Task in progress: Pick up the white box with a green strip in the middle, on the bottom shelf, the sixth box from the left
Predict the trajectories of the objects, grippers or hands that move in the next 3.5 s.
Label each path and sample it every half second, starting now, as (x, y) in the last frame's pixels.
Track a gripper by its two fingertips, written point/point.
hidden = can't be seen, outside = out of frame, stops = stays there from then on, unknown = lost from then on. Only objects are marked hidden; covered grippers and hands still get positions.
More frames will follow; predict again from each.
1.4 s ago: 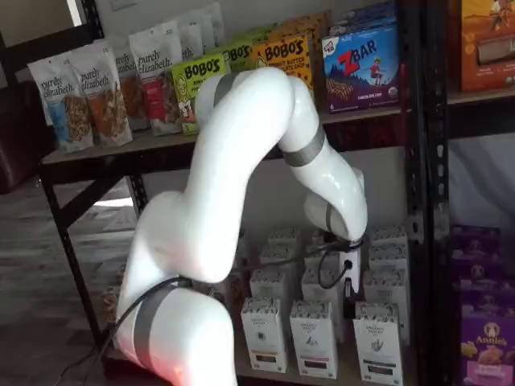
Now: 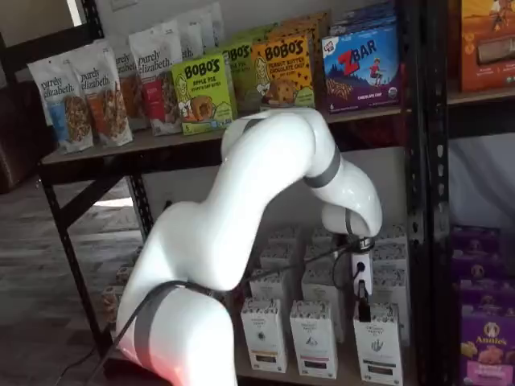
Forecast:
white box with green strip: (378, 343) (378, 343) (378, 343) (378, 343) (378, 344) (376, 347) (367, 350) (352, 352)
gripper: (365, 315)/(366, 292) (367, 326)/(368, 302) (368, 332)/(369, 308) (369, 334)/(369, 313) (370, 335)/(370, 314) (368, 334)/(369, 318) (360, 336)/(360, 319) (345, 338)/(346, 319)

